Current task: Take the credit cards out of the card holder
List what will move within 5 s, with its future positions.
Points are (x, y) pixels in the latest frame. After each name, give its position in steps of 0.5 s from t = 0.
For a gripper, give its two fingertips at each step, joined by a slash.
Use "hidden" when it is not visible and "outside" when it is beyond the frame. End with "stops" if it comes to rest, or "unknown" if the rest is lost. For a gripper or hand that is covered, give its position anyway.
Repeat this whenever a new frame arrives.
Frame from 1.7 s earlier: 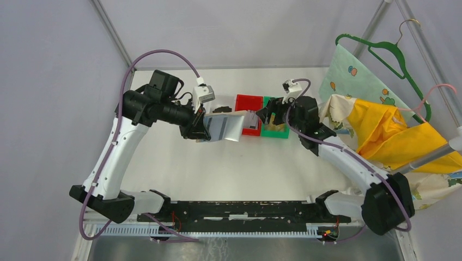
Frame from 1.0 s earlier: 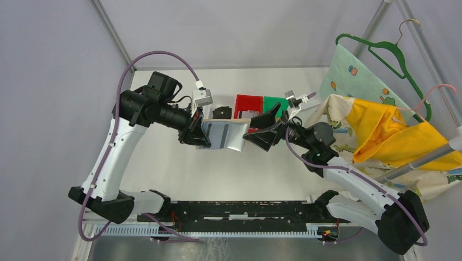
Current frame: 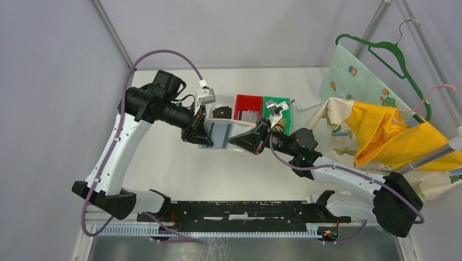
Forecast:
tan card holder with blue sleeves: (227, 134) (229, 136) (228, 138) (228, 139) (229, 140) (229, 141) (228, 142) (226, 143) (221, 149) (216, 151) (214, 147)
robot's left gripper: (213, 142)/(213, 143) (211, 143)/(211, 147) (212, 142)/(213, 145) (212, 143)/(212, 147) (212, 144)/(212, 147) (211, 144)/(211, 146) (211, 142)/(211, 143) (211, 136)/(213, 143) (213, 144)/(213, 151) (213, 149)/(213, 150) (202, 130)/(202, 131)
robot's right gripper: (229, 138)/(229, 138) (230, 139)/(230, 139) (229, 142)/(229, 142) (229, 142)/(229, 142) (229, 142)/(229, 142) (229, 144)/(229, 144) (228, 148)/(228, 148) (224, 152)/(224, 152) (222, 153)/(222, 153) (220, 150)/(217, 144) (225, 140)/(232, 127)

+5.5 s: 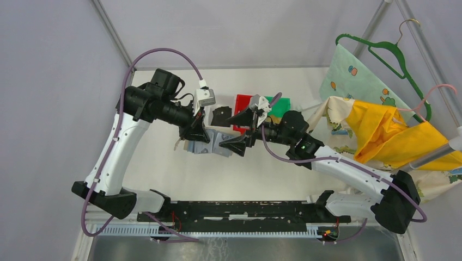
tan card holder with blue sleeves: (212, 143) (215, 147) (217, 144) (223, 142) (222, 142) (226, 139) (225, 136) stops
silver credit card: (224, 144) (229, 149) (230, 148) (233, 146) (233, 146) (235, 143) (234, 139) stops
robot's left gripper: (210, 139)/(210, 140) (215, 144)/(215, 145) (216, 139)/(216, 147) (215, 148)/(214, 154) (214, 151)/(214, 153) (215, 148)/(215, 150) (215, 144)/(216, 146) stops
robot's right gripper: (220, 143)/(225, 122) (226, 147)/(225, 132) (224, 143)/(224, 143) (229, 140)/(229, 140) (230, 140)/(230, 139) (245, 125)/(246, 113) (235, 138)/(234, 129) (227, 144)/(226, 139) (222, 142)/(222, 141) (220, 139)/(220, 139) (225, 142)/(225, 142)

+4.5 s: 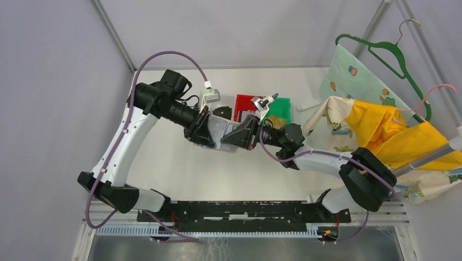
tan card holder with blue sleeves: (224, 134) (224, 136) (224, 136) (224, 135) (223, 133) (221, 130) (219, 127) (218, 125) (218, 124) (221, 113) (230, 111)
silver credit card: (231, 138) (232, 139) (232, 139) (229, 138) (230, 135) (237, 126) (244, 118) (247, 116) (247, 118) (248, 119) hidden
white-silver credit card: hidden hidden hidden hidden hidden hidden (227, 128) (227, 128) (227, 127) (232, 115) (243, 112)
robot's left gripper: (214, 143)/(215, 146) (215, 144)/(215, 146) (216, 143)/(216, 145) (216, 144)/(216, 145) (216, 144)/(217, 145) (213, 138)/(214, 139) (208, 132)/(209, 134) (208, 133)/(209, 134) (208, 132)/(208, 134) (211, 123)/(212, 124) (221, 118)/(221, 120)
robot's right gripper: (221, 139)/(221, 139) (225, 142)/(225, 142) (227, 142)/(227, 142) (230, 144)/(228, 140) (227, 140)/(227, 140) (254, 132)/(254, 132) (250, 110)/(250, 110) (248, 115)/(248, 115) (246, 113)/(252, 112) (244, 110)/(256, 102) (252, 134)/(250, 121)

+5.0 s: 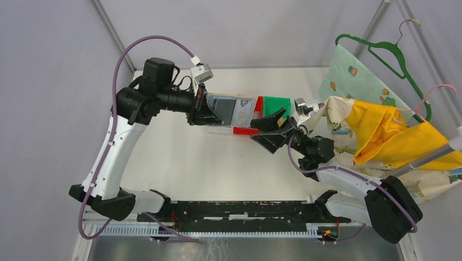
tan card holder with blue sleeves: (231, 111) (232, 117) (221, 130) (211, 150) (208, 151) (213, 147) (221, 142) (222, 148) (222, 152) (225, 146) (227, 144)
white-silver credit card: (244, 112) (245, 117) (231, 126) (219, 143) (215, 146) (220, 140) (225, 135) (222, 140) (218, 146) (222, 140) (221, 139)
robot's left gripper: (221, 119)/(222, 121) (222, 124)/(222, 126) (205, 128)/(209, 142) (208, 140)/(209, 153) (213, 149)/(213, 149) (218, 140)/(218, 140) (221, 133)/(221, 133) (216, 139)/(217, 149) (213, 151)/(213, 151) (219, 144)/(219, 144) (220, 144)/(220, 151)
robot's right gripper: (251, 134)/(249, 121) (242, 123)/(242, 123) (236, 132)/(236, 132) (227, 152)/(227, 152) (221, 152)/(221, 152) (226, 154)/(231, 141) (232, 136)/(231, 134) (226, 137)/(226, 137) (221, 146)/(222, 144) (230, 155)/(229, 145) (226, 143)/(226, 142)

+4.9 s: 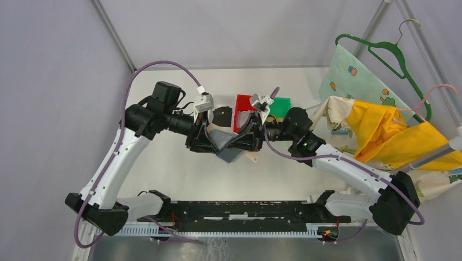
tan card holder with blue sleeves: (227, 143) (225, 151) (221, 148) (214, 136) (209, 127) stops
white-silver credit card: (222, 138) (216, 150) (216, 150) (210, 138) (206, 128) (206, 128) (206, 128) (206, 129) (206, 129) (211, 129) (235, 124)
robot's left gripper: (220, 143)/(220, 151) (220, 154)/(220, 154) (219, 152)/(219, 153) (209, 131)/(209, 131) stops
robot's right gripper: (226, 144)/(226, 142) (229, 149)/(229, 148) (236, 141)/(237, 131) (241, 134)/(240, 123) (226, 141)/(223, 135) (219, 138)/(217, 133) (214, 137)/(212, 133) (221, 134)/(220, 130) (216, 137)/(213, 133) (212, 132)/(212, 132) (244, 129)/(244, 129)

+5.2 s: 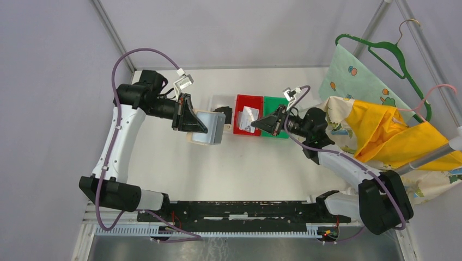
tan card holder with blue sleeves: (206, 128) (203, 125) (203, 125) (204, 124) (206, 126) (208, 130) (208, 129) (208, 127) (210, 127) (214, 127) (217, 128)
robot's right gripper: (252, 123)/(252, 123) (250, 114)/(250, 114) (246, 113)/(247, 113) (246, 106)/(257, 104) (238, 139)/(242, 130) (233, 132)/(227, 123) (233, 133)/(229, 129) (238, 141)/(231, 126) (224, 136)/(216, 128) (239, 147)/(229, 130) (228, 141)/(226, 129)

